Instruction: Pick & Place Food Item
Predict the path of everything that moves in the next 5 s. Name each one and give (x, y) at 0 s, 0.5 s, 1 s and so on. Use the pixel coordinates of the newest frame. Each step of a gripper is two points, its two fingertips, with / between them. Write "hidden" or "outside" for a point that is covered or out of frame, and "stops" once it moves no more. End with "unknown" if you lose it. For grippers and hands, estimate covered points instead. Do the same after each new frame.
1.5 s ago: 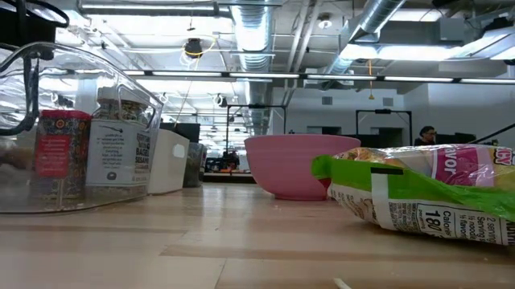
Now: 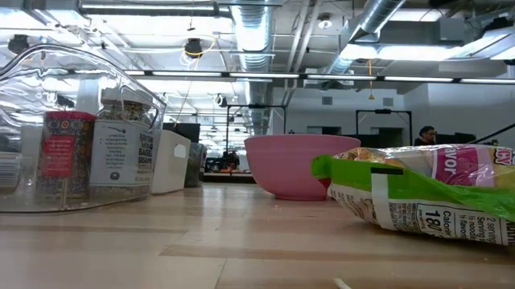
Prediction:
robot's right gripper: outside outside (485, 4)/(457, 37) outside/(503, 106) outside outside outside outside outside outside outside

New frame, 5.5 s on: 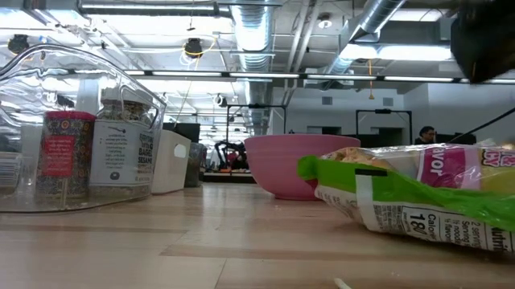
green spatula with wooden handle: hidden hidden hidden hidden (450, 11) (429, 6) (394, 2) (369, 1) (364, 2) stops

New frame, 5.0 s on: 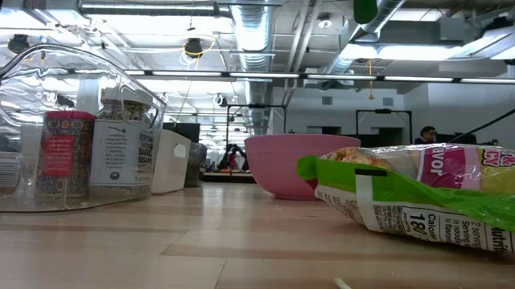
green spatula with wooden handle: (365, 2) (332, 12) (299, 22) (220, 34) (174, 67) (159, 95) (158, 117) (157, 132) hidden hidden hidden
robot's left gripper: outside outside outside outside (196, 57)/(196, 57) (182, 92)/(182, 92) (173, 112)/(173, 112) (163, 138)/(163, 138) (163, 139)/(165, 137) (169, 91)/(170, 80) outside

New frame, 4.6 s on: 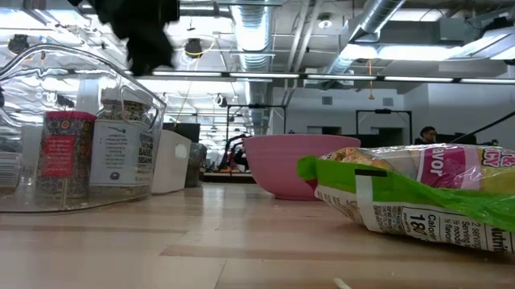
blue ramen packet: hidden hidden hidden hidden hidden hidden hidden hidden (399, 83) (388, 82) (385, 82)
robot's left gripper: (179, 64)/(178, 51) outside outside outside outside outside outside outside outside outside (379, 35)/(386, 36)
robot's right gripper: outside outside (453, 11)/(449, 15) (424, 105)/(427, 89) (428, 147)/(419, 126) (439, 171)/(427, 160) (449, 180)/(444, 178) (442, 126)/(442, 126) (408, 80)/(408, 80) (402, 80)/(402, 80) (398, 81)/(398, 82)

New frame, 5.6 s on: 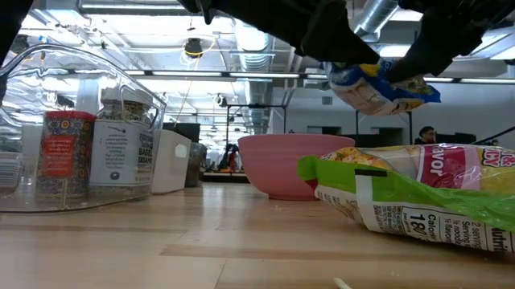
blue ramen packet: (379, 85) (377, 82) (375, 78) (375, 75) (373, 80) (352, 91) (294, 94) (235, 97) (188, 99) hidden hidden
robot's left gripper: (368, 57)/(374, 59) (366, 58)/(372, 61) (370, 57)/(374, 58) (376, 55)/(376, 55) (369, 66)/(369, 66) (352, 66)/(352, 66) (311, 33)/(311, 33) (229, 46)/(229, 46) (182, 91)/(182, 91) (163, 111)/(163, 111) (146, 125)/(146, 125)
robot's right gripper: (390, 73)/(389, 73) (382, 60)/(382, 61) (380, 56)/(379, 57) (383, 53)/(382, 54) (383, 43)/(377, 55) (391, 26)/(380, 47) outside/(412, 0) outside/(414, 2) outside/(414, 4) outside/(415, 11) outside/(415, 15)

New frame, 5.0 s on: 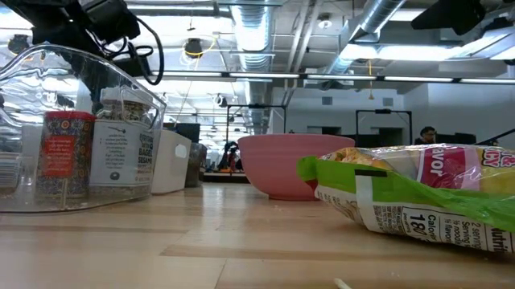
robot's left gripper: (146, 125)/(146, 125) (137, 135)/(137, 135) (141, 139)/(141, 139) (143, 137)/(143, 137) (147, 128)/(148, 131) (150, 149)/(150, 150) (152, 154)/(152, 154) (176, 122)/(176, 122) (185, 152)/(185, 152) (175, 152)/(175, 152) (190, 122)/(190, 122)
robot's right gripper: outside/(415, 15) outside/(415, 15) outside/(415, 16) outside/(416, 16) outside/(417, 17) outside/(416, 17) outside/(412, 25) outside/(411, 24) (427, 1)/(408, 26) stops

